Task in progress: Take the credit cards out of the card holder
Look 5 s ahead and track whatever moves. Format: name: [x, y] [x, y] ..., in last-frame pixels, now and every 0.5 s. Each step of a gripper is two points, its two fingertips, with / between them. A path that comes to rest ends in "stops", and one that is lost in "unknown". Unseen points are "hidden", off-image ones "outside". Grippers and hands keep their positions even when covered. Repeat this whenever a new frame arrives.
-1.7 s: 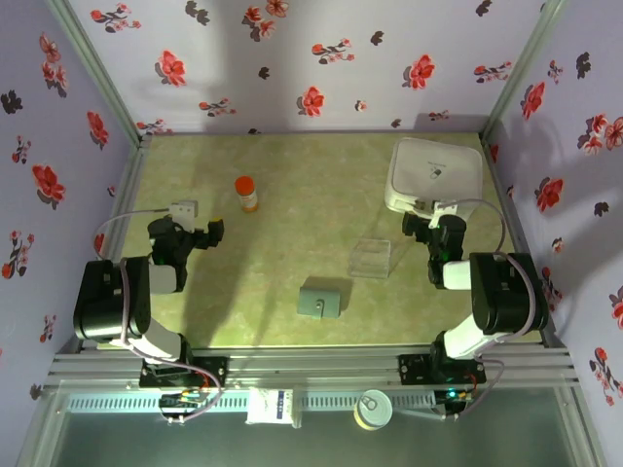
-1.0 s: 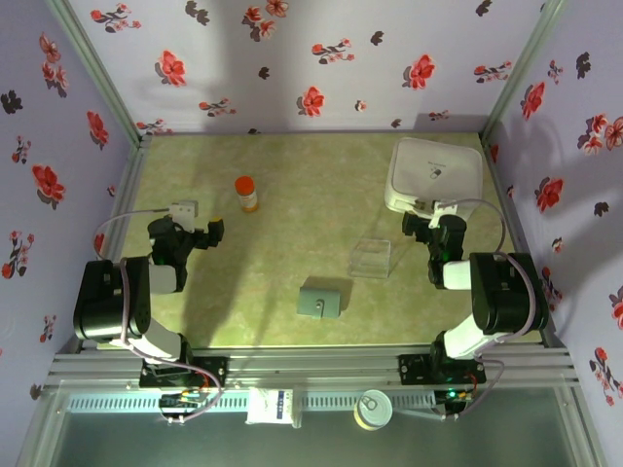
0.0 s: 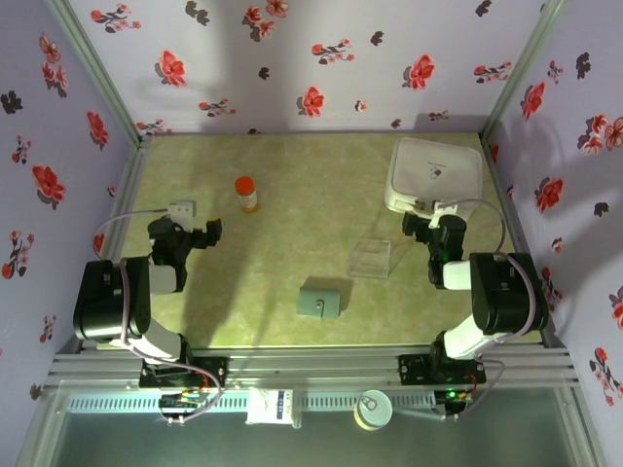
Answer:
clear plastic tray: [370, 258] [370, 258] [370, 258] [370, 258] [370, 258] [370, 258] [370, 255] [369, 251] [369, 247] [348, 225] [331, 212]
robot's left gripper: [182, 215]/[215, 217] [165, 213]/[199, 209] [155, 218]/[188, 204] [155, 218]/[187, 200] [165, 224]/[199, 211] stops
robot's right gripper: [413, 213]/[445, 216] [414, 207]/[447, 210] [399, 211]/[431, 214] [394, 232]/[418, 238] [389, 245]/[402, 249] [387, 246]/[396, 248] [386, 245]/[391, 247] [386, 246]/[390, 247] [385, 242]/[388, 242] [363, 219]/[365, 219] [339, 198]/[340, 198]

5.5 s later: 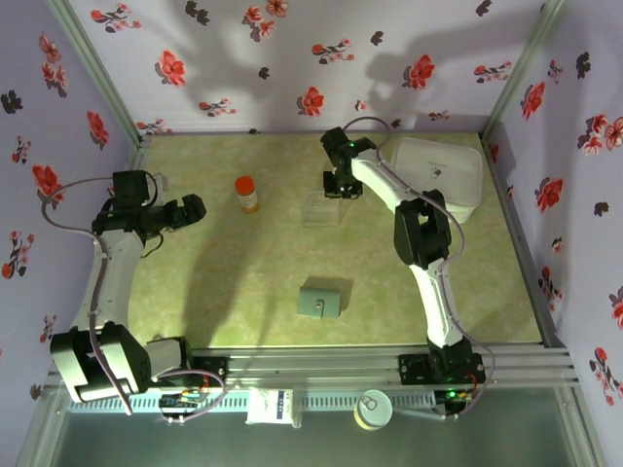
robot's right gripper: [336, 197]/[338, 197] [333, 192]/[338, 192] [327, 199]/[334, 199] [315, 257]/[326, 255] [301, 311]/[315, 308] [289, 329]/[324, 325] [295, 312]/[330, 313] [295, 290]/[329, 293] [292, 284]/[326, 285] [296, 293]/[328, 292] [300, 295]/[326, 293]

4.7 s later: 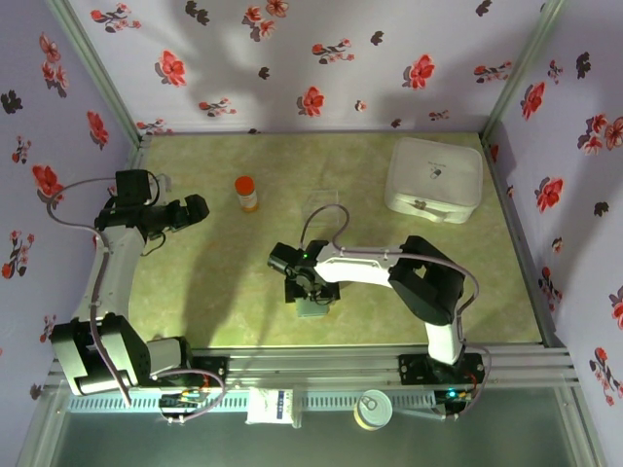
green card holder: [311, 297] [311, 290] [310, 268] stops
robot's left gripper: [171, 223]/[202, 210] [172, 224]/[203, 210] [174, 224]/[204, 210] [205, 231]/[230, 217] [249, 238]/[263, 230] [283, 246]/[283, 246] [286, 248]/[286, 248] [288, 249]/[288, 249] [300, 255]/[300, 255] stops
robot's right gripper: [298, 296]/[328, 294] [299, 288]/[325, 286] [298, 265]/[323, 263] [295, 264]/[323, 261] [305, 250]/[331, 250] [311, 255]/[326, 254] [306, 257]/[317, 256] [310, 259]/[316, 258] [312, 258]/[313, 258] [313, 257]/[314, 257] [323, 256]/[324, 256]

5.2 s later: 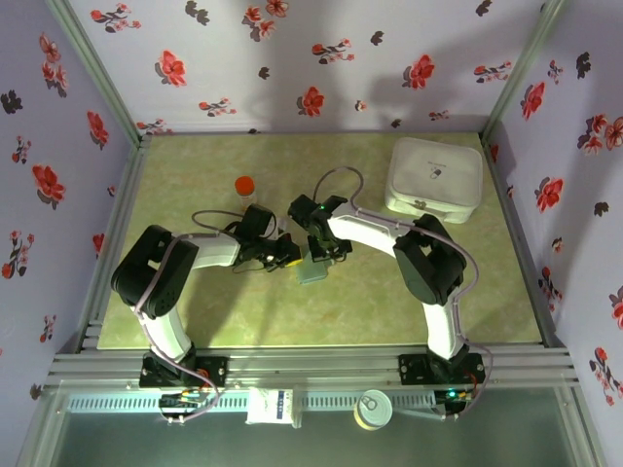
green card holder: [311, 264] [311, 264] [311, 264] [311, 264] [316, 262] [322, 257] [320, 254] [316, 255] [312, 256] [313, 257] [317, 258]
robot's left gripper: [301, 259]/[301, 259] [302, 259]/[302, 259] [302, 259]/[305, 258] [302, 260]/[305, 259] [301, 259]/[304, 257] [291, 250]/[294, 248] [279, 251]/[282, 249] [276, 252]/[280, 250] [287, 259]/[288, 259] stops
robot's right gripper: [332, 255]/[333, 255] [327, 255]/[334, 254] [327, 262]/[333, 261] [326, 262]/[329, 262] [334, 260]/[335, 260] [342, 254]/[343, 254] [328, 246]/[329, 246] [316, 246]/[317, 246] [325, 247]/[326, 247] [344, 253]/[346, 253] [351, 256]/[352, 256]

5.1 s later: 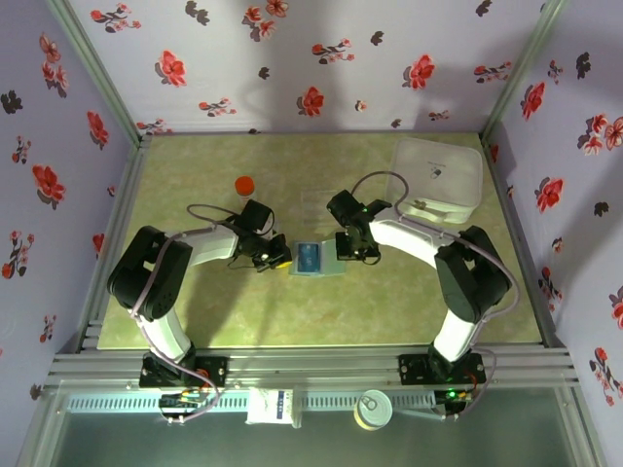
robot's right gripper: [352, 255]/[353, 255] [351, 258]/[352, 258] [350, 257]/[352, 257] [363, 257]/[370, 257] [366, 261]/[380, 261] [368, 255]/[382, 256] [349, 247]/[362, 248] [320, 250]/[329, 252] [312, 256]/[318, 257] [313, 256]/[315, 257] [307, 255]/[317, 258]

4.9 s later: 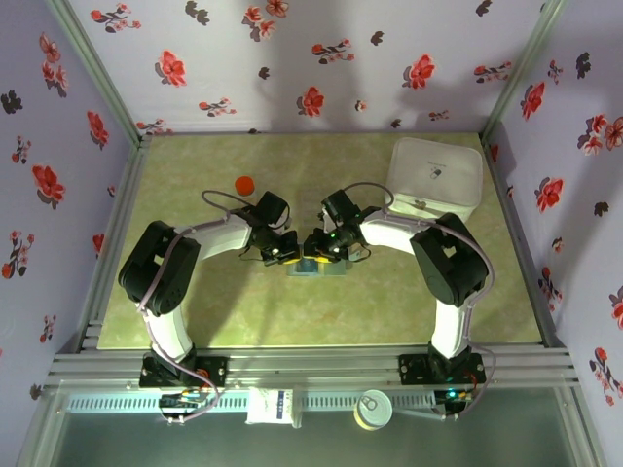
robot's right gripper: [307, 255]/[317, 258] [309, 254]/[319, 257] [310, 254]/[319, 256] [309, 253]/[316, 255] [312, 252]/[318, 253] [312, 249]/[319, 250] [310, 248]/[315, 249] [313, 249]/[318, 250] [316, 247]/[323, 249] [319, 251]/[326, 253] [319, 254]/[324, 256]

